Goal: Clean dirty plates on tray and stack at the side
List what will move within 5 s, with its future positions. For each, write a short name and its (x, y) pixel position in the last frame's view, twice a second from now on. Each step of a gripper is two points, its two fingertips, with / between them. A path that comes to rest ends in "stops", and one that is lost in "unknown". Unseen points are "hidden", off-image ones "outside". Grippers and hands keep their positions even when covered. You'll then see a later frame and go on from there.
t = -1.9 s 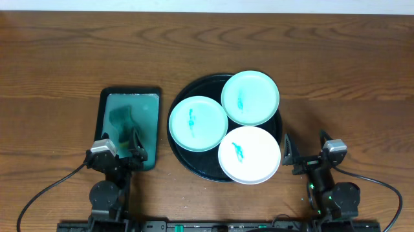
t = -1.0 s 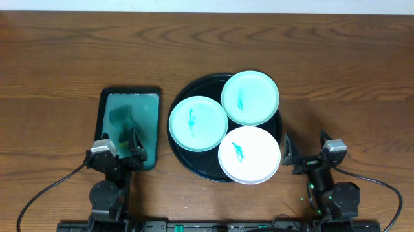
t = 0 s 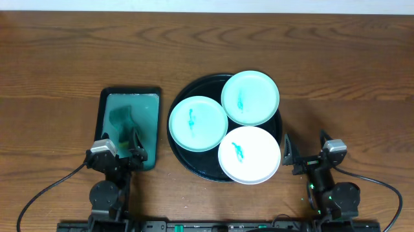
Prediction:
robot's left gripper: (108, 135)/(133, 129) (117, 138)/(142, 133) (114, 113)/(141, 106) (113, 103)/(141, 96) (113, 105)/(141, 98) (113, 114)/(141, 107) (104, 120)/(131, 109) (110, 119)/(136, 108) stops
robot's right gripper: (287, 134)/(318, 130) (287, 134)/(318, 130) (285, 135)/(316, 130) (285, 124)/(317, 120) (252, 104)/(282, 103) (229, 111)/(258, 105) (229, 110)/(258, 104) (227, 100)/(254, 97) (222, 117)/(240, 118) (223, 121)/(234, 125) (217, 127)/(226, 128)

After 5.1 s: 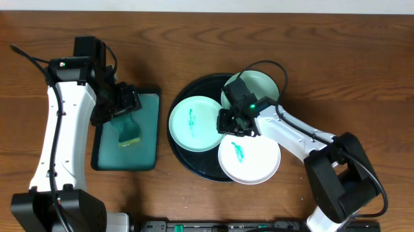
robot's left gripper: (111, 119)/(137, 108) (111, 119)/(137, 108) (116, 108)/(128, 103) (120, 119)/(138, 113) (122, 127)/(137, 121) (113, 118)/(130, 110) (108, 128)/(125, 120) (122, 128)/(132, 123) (124, 129)/(132, 125) (116, 125)/(125, 120) (124, 126)/(125, 125)

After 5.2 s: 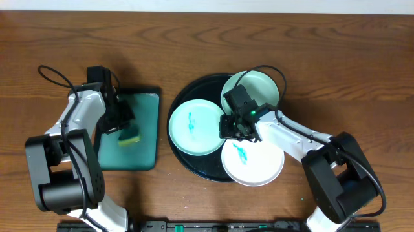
green and yellow sponge: (125, 124) (125, 124) (116, 88) (119, 72) (116, 73) (114, 73) (116, 84) (136, 121) (144, 122) (172, 121) (187, 127)
robot's left gripper: (125, 125)/(126, 124) (126, 124)/(127, 123) (117, 94)/(119, 94) (114, 82)/(115, 82) (111, 82)/(113, 82) (105, 89)/(107, 89) (108, 93)/(110, 93) (133, 116)/(135, 116) (137, 122)/(138, 122) (175, 118)/(176, 117) (186, 126)/(187, 125)

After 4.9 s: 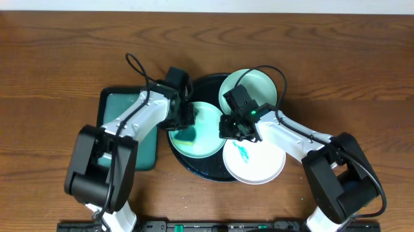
green and yellow sponge: (186, 127) (199, 131) (206, 131) (199, 127) (206, 134) (209, 137) (192, 124) (173, 124) (157, 125) (141, 125) (135, 126)
robot's left gripper: (185, 125)/(186, 125) (207, 130)/(208, 130) (213, 131)/(214, 131) (179, 123)/(180, 123) (195, 134)/(196, 134) (216, 135)/(217, 135) (190, 123)/(192, 123) (170, 122)/(171, 123) (134, 111)/(136, 110) (130, 122)/(131, 121) (123, 126)/(142, 120)

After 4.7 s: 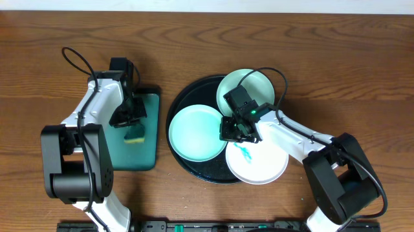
mint green plate: (198, 133) (198, 133) (190, 134) (193, 127) (208, 124) (223, 123) (221, 107) (217, 101) (219, 107) (215, 110) (220, 102)
robot's left gripper: (131, 123)/(133, 123) (121, 119)/(141, 113) (118, 114)/(145, 107) stops
robot's right gripper: (226, 135)/(226, 135) (225, 135)/(225, 135) (216, 137)/(216, 137) (220, 123)/(220, 123) (235, 119)/(235, 119) (256, 125)/(256, 125) (251, 100)/(251, 100) (235, 88)/(235, 88) (224, 101)/(224, 101) (222, 101)/(222, 101) (217, 110)/(217, 110)

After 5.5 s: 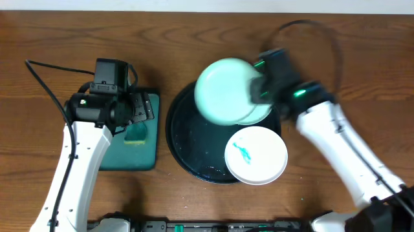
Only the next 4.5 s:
mint green plate: (228, 91) (283, 96) (337, 102) (348, 101) stops
mint green plate: (246, 97) (246, 97) (246, 97) (246, 97) (246, 97) (246, 97) (245, 97) (241, 90) (232, 99) (211, 112)
robot's right gripper: (259, 87)/(259, 87) (363, 88)/(363, 88) (374, 118)/(374, 118) (372, 109)/(377, 117) (312, 71)/(333, 77) (264, 82)/(279, 83) (259, 87)/(267, 88) (263, 88)/(263, 88) (257, 98)/(257, 98) (236, 108)/(236, 108)

